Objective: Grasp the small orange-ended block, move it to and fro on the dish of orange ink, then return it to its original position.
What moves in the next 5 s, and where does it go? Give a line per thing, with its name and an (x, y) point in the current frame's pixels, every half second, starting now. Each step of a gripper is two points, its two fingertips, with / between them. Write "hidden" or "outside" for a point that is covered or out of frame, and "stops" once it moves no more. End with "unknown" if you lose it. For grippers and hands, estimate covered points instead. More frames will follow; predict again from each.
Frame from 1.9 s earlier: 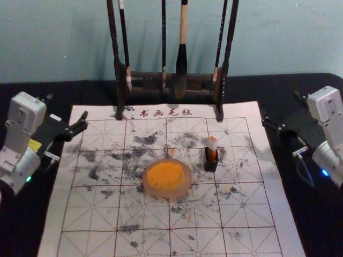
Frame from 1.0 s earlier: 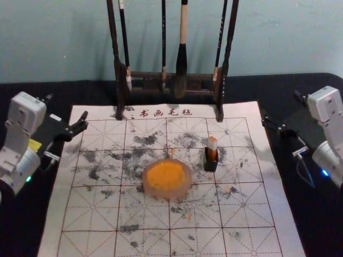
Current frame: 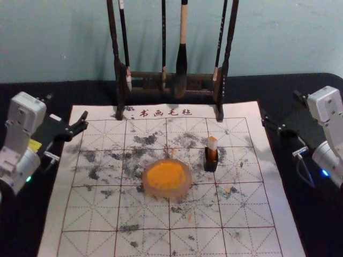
small orange-ended block: (212, 150) (212, 150) (212, 150) (212, 150) (212, 150) (212, 150) (212, 150) (212, 150) (212, 150) (212, 148) (215, 130)
robot's right gripper: (263, 109)/(295, 92) (260, 113)/(291, 96) (232, 146)/(258, 126) (207, 150)/(231, 130) (198, 147)/(222, 127) (198, 148)/(221, 128) (200, 145)/(218, 129) (206, 140)/(214, 134) (209, 139)/(212, 136) (210, 136)/(213, 133) (216, 121)/(219, 118)

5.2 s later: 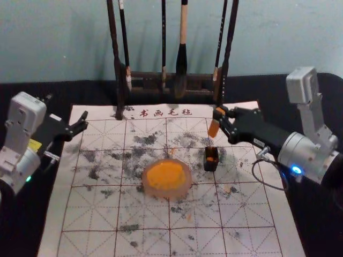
small orange-ended block: (216, 122) (187, 128) (171, 150) (168, 158) (166, 157) (166, 158) (167, 159) (168, 159) (171, 161) (168, 166) (163, 169)
robot's right gripper: (216, 110)/(219, 107) (185, 118)/(188, 113) (166, 139)/(168, 135) (163, 146)/(165, 142) (160, 144)/(162, 140) (161, 145)/(163, 141) (162, 146)/(164, 142) (163, 147)/(166, 143) (167, 148)/(169, 145) (163, 154)/(165, 150) (157, 158)/(159, 153)

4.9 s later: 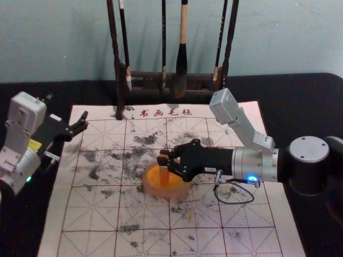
small orange-ended block: (164, 169) (159, 169) (156, 164) (159, 158) (166, 156) (171, 159) (173, 164) (166, 170) (159, 167) (159, 163) (163, 159)
robot's right gripper: (159, 157)/(161, 153) (154, 157)/(156, 153) (151, 152)/(154, 148) (154, 146)/(156, 142) (161, 144)/(163, 140) (167, 147)/(169, 143) (168, 152)/(170, 148) (161, 158)/(163, 154) (153, 155)/(155, 151) (154, 151)/(156, 147) (159, 146)/(161, 143)

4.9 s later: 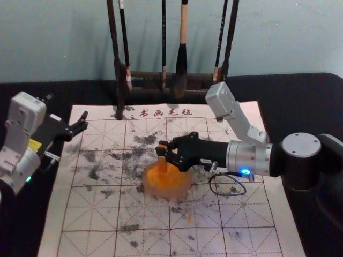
small orange-ended block: (162, 159) (166, 160) (170, 161) (171, 164) (167, 168) (161, 169) (157, 165) (159, 161) (163, 158) (169, 153) (188, 137)
robot's right gripper: (158, 147)/(160, 143) (165, 144)/(167, 141) (168, 148)/(170, 144) (166, 152)/(168, 148) (162, 156)/(164, 152) (156, 157)/(158, 153) (151, 152)/(153, 148) (153, 149)/(156, 145) (159, 146)/(161, 142) (162, 143)/(164, 140) (171, 128)/(173, 125)

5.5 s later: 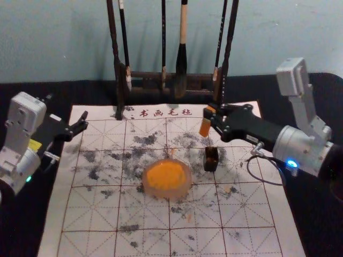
small orange-ended block: (207, 122) (218, 130) (217, 137) (216, 139) (215, 141) (216, 143) (216, 146) (214, 148) (212, 150) stops
robot's right gripper: (206, 108)/(210, 105) (218, 117)/(221, 115) (217, 124)/(221, 121) (214, 127)/(218, 124) (214, 128)/(218, 126) (215, 132)/(219, 129) (216, 134)/(220, 132) (212, 136)/(216, 134) (210, 139)/(214, 136) stops

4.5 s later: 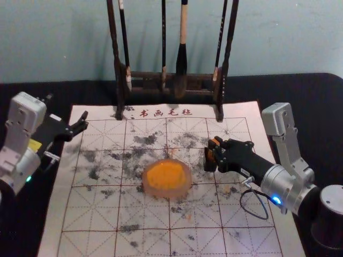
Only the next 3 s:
robot's right gripper: (211, 140)/(215, 138) (209, 141)/(216, 137) (202, 144)/(221, 132) (199, 144)/(226, 129) (231, 118)/(262, 106) (237, 134)/(267, 121) (237, 132)/(267, 120)

